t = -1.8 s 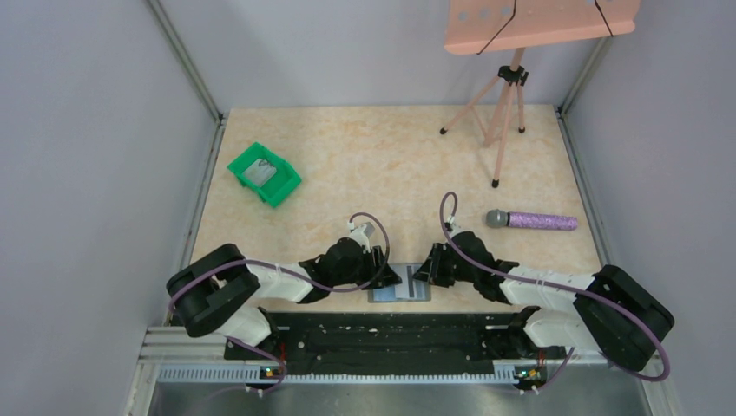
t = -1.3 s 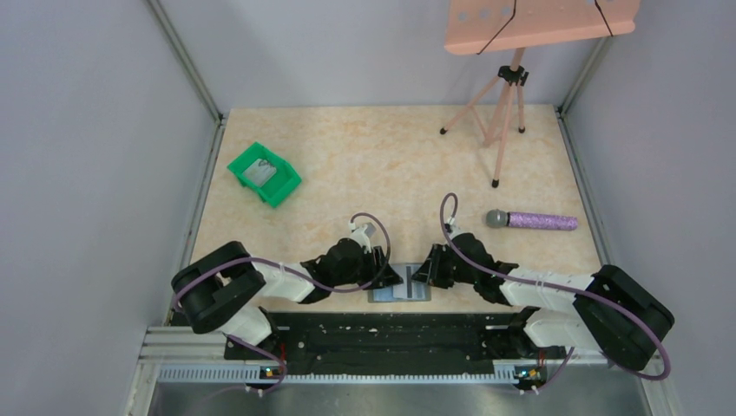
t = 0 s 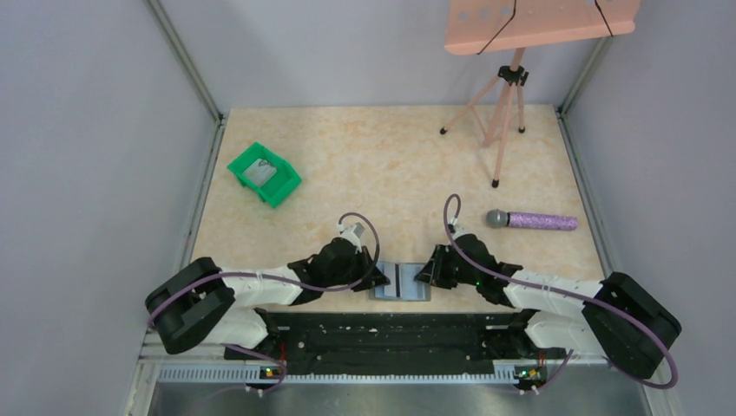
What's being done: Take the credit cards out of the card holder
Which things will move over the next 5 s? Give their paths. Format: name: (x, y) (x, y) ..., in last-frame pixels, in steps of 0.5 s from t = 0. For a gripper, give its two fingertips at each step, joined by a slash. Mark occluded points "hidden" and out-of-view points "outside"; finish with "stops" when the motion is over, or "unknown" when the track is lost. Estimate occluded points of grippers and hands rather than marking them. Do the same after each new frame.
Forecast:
silver credit card: (391, 279) (384, 276) (383, 270) (382, 263) (381, 257) (382, 256) (383, 256) (385, 252) (384, 264) (378, 287) (382, 284)
robot's left gripper: (388, 281)/(388, 281) (384, 277)/(384, 277) (379, 272)/(379, 272) (378, 260)/(378, 260) (377, 258)/(377, 258) (378, 259)/(378, 259) (379, 258)/(379, 258) (365, 253)/(379, 243) (373, 247)/(388, 252) (385, 264)/(393, 273) (389, 274)/(389, 274)
robot's right gripper: (415, 278)/(418, 278) (416, 266)/(420, 266) (416, 246)/(422, 242) (400, 266)/(407, 252) (401, 269)/(407, 250) (392, 274)/(394, 258) (392, 261)/(392, 261) (391, 256)/(391, 256) (398, 270)/(398, 270) (393, 287)/(393, 287) (392, 288)/(392, 287)

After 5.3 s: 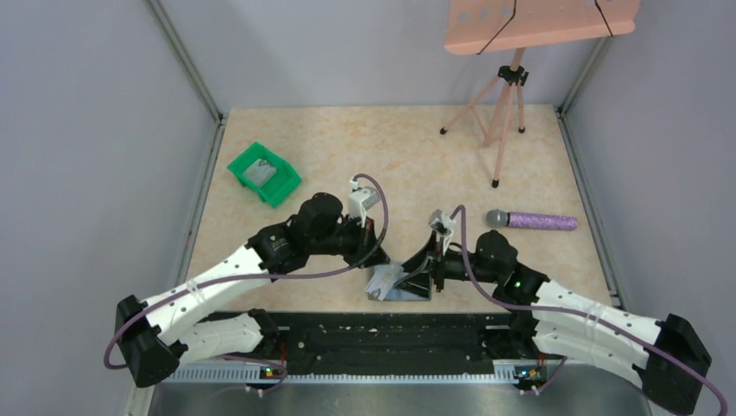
silver credit card: (384, 280) (388, 253) (390, 248) (394, 272) (396, 289) (395, 294) (374, 254) (322, 209) (265, 174) (254, 168) (254, 167)
robot's left gripper: (388, 259)/(388, 259) (379, 235)/(379, 235) (378, 230)/(378, 230) (376, 246)/(384, 247) (378, 266)/(385, 272) (388, 284)/(388, 284) (379, 262)/(379, 262) (310, 206)/(310, 206) (256, 182)/(256, 182) (237, 167)/(237, 167) (245, 165)/(245, 165)
robot's right gripper: (394, 283)/(398, 269) (397, 268)/(403, 254) (391, 257)/(392, 255) (400, 275)/(400, 275) (403, 299)/(403, 299) (402, 299)/(402, 299) (399, 292)/(399, 281) (405, 262)/(413, 249) (407, 259)/(421, 247) (400, 265)/(413, 254) (400, 264)/(414, 253)

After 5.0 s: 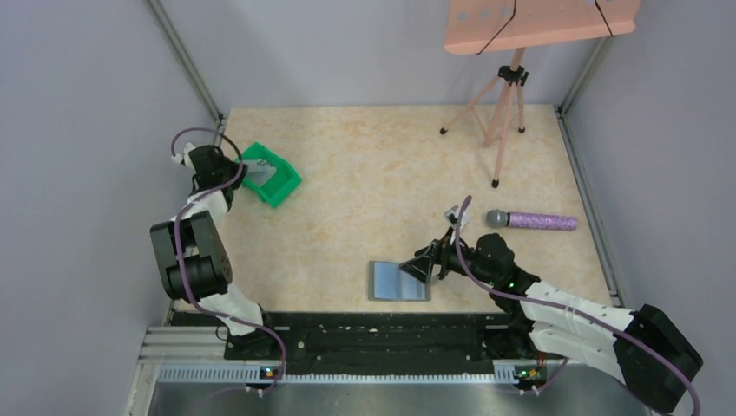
robot's left gripper: (245, 165)/(245, 165) (242, 158)/(242, 158) (244, 162)/(244, 162) (244, 166)/(244, 166) (240, 167)/(245, 157) (235, 168)/(241, 156) (241, 169)/(248, 156) (310, 207)/(321, 200) (364, 260)/(371, 258) (380, 278)/(385, 276) (385, 283)/(389, 282)
robot's right gripper: (400, 264)/(414, 253) (401, 263)/(415, 252) (401, 264)/(416, 253) (402, 264)/(416, 254) (402, 265)/(417, 254) (402, 266)/(418, 256) (400, 263)/(416, 256) (407, 265)/(416, 263) (412, 275)/(419, 275) (417, 280)/(425, 281) (416, 281)/(420, 282)

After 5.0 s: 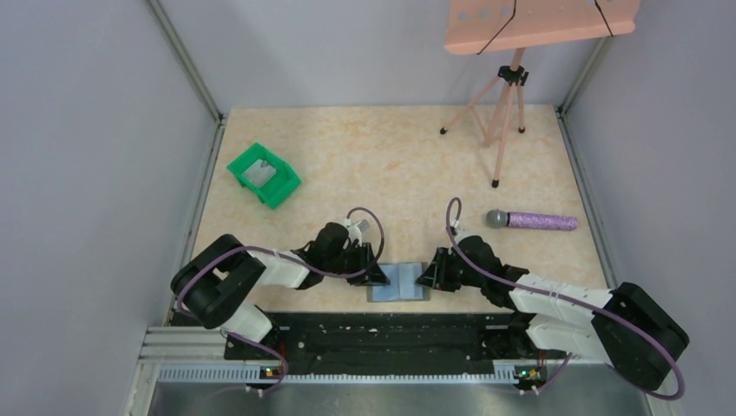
grey card holder with blue sleeves: (398, 282) (392, 282) (384, 282) (383, 280) (381, 280) (381, 280) (381, 280) (375, 280) (369, 278) stops
robot's left gripper: (385, 283)/(389, 282) (376, 281)/(381, 281) (368, 279)/(377, 278) (364, 277)/(378, 276) (361, 277)/(376, 276) (362, 278)/(376, 277) (362, 278)/(376, 277) (351, 270)/(367, 268) (333, 271)/(351, 267) (326, 265)/(347, 260) (328, 263)/(349, 258)
robot's right gripper: (416, 281)/(420, 282) (416, 279)/(421, 279) (417, 281)/(422, 282) (418, 282)/(423, 283) (409, 275)/(414, 276) (398, 281)/(402, 282) (392, 280)/(396, 280) (381, 275)/(385, 276) (355, 277)/(361, 277) (358, 281)/(363, 280) (353, 286)/(362, 285)

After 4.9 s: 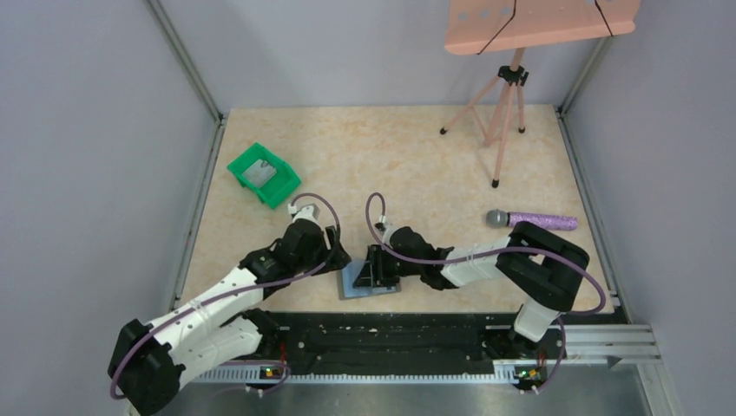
grey card holder with blue sleeves: (369, 278) (369, 278) (369, 278) (373, 279) (382, 281) (392, 283) (395, 284) stops
robot's left gripper: (328, 263)/(349, 258) (331, 271)/(351, 266) (327, 264)/(348, 258) (332, 277)/(348, 273) (350, 276)/(358, 274) (365, 279)/(366, 279) stops
robot's right gripper: (354, 286)/(362, 285) (354, 284)/(361, 282) (350, 288)/(359, 286) (357, 278)/(366, 275) (387, 275)/(396, 274) (400, 271)/(410, 270) (410, 277)/(420, 277) stops

